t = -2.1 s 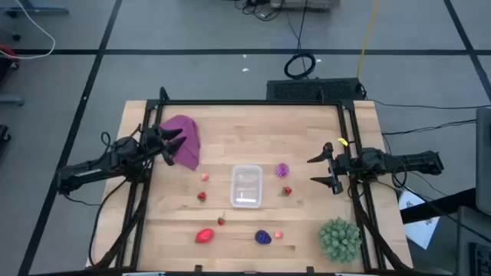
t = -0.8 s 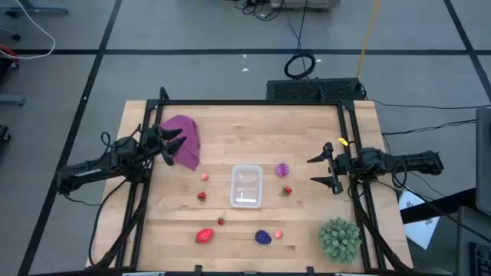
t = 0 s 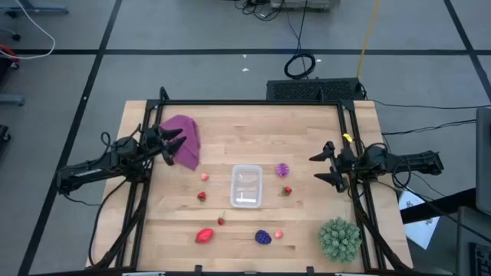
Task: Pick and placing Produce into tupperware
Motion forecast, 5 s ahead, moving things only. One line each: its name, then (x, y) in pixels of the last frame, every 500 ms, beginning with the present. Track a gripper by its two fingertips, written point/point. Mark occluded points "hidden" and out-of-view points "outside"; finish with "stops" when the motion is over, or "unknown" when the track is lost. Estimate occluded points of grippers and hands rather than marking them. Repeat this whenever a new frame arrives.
robot's left gripper: (184, 130)/(187, 138) (184, 130)/(187, 138) (177, 125)/(180, 133) (163, 121)/(166, 130) stops
robot's right gripper: (311, 177)/(307, 162) (320, 171)/(314, 156) (331, 165)/(325, 148) (288, 143)/(291, 123) (277, 126)/(285, 110) (285, 148)/(292, 133) (285, 148)/(294, 135) (287, 162)/(295, 150) (276, 162)/(283, 149) (272, 161)/(279, 149) (272, 157)/(282, 148)

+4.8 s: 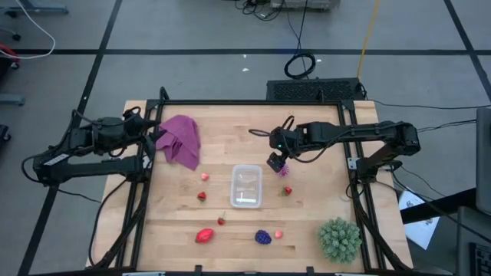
robot's right gripper: (271, 158)/(281, 148) (276, 155)/(288, 148) (281, 159)/(293, 153) (279, 169)/(290, 164) (276, 168)/(286, 162) (276, 165)/(286, 160) (276, 170)/(286, 165) (276, 173)/(286, 167) stops

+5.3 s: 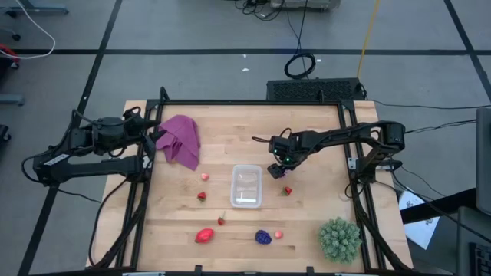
purple striped toy onion: (282, 169) (266, 169) (251, 171) (245, 173) (245, 174) (248, 178) (248, 181) (247, 182) stops
robot's right gripper: (275, 175)/(284, 170) (267, 168)/(274, 162) (249, 176)/(251, 169) (243, 176)/(245, 164) (244, 181)/(248, 170) (247, 185)/(252, 175) (247, 188)/(252, 177) (245, 190)/(249, 180) stops

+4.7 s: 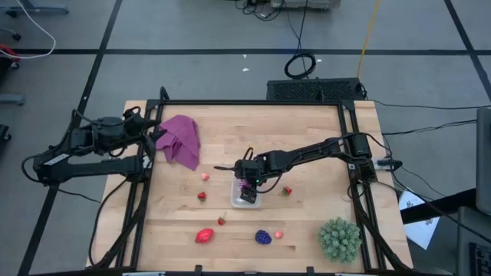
robot's left gripper: (163, 122)/(168, 130) (163, 122)/(168, 130) (163, 122)/(168, 131) (162, 123)/(168, 131) (162, 123)/(168, 131) (163, 122)/(168, 131) (173, 133)/(177, 142) (196, 161)/(197, 170) (201, 169)/(202, 179) stops
robot's right gripper: (243, 191)/(247, 180) (243, 191)/(246, 180) (243, 192)/(246, 181) (242, 191)/(247, 179) (242, 191)/(246, 179) (241, 191)/(244, 178) (242, 183)/(244, 169) (248, 149)/(254, 136) (249, 131)/(256, 118) stops

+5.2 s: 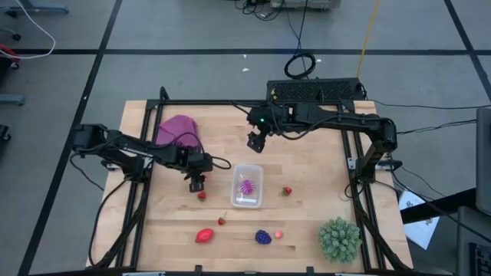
robot's left gripper: (205, 168)/(205, 178) (207, 169)/(208, 178) (207, 169)/(208, 178) (207, 171)/(208, 176) (209, 168)/(209, 174) (213, 164)/(213, 171) (228, 168)/(227, 175) (239, 178)/(238, 185) (242, 174)/(242, 181) stops
robot's right gripper: (248, 134)/(255, 121) (247, 134)/(254, 121) (247, 134)/(254, 121) (247, 134)/(254, 121) (248, 129)/(256, 116) (263, 109)/(272, 98) (275, 93)/(286, 84) (278, 90)/(289, 81) (286, 83)/(298, 76) stops

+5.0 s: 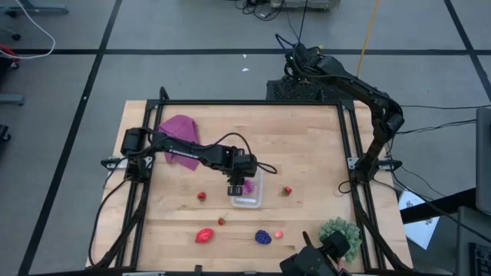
robot's left gripper: (244, 173)/(243, 180) (244, 173)/(243, 180) (243, 173)/(243, 180) (243, 174)/(242, 180) (243, 170)/(243, 181) (243, 167)/(241, 180) (223, 180)/(224, 193) (208, 191)/(213, 202) (203, 189)/(213, 197) (201, 191)/(211, 196) (200, 193)/(210, 197)
robot's right gripper: (288, 80)/(300, 74) (287, 80)/(300, 74) (287, 81)/(300, 74) (287, 80)/(300, 74) (287, 80)/(299, 74) (287, 80)/(299, 74) (288, 81)/(300, 74) (295, 90)/(307, 83) stops

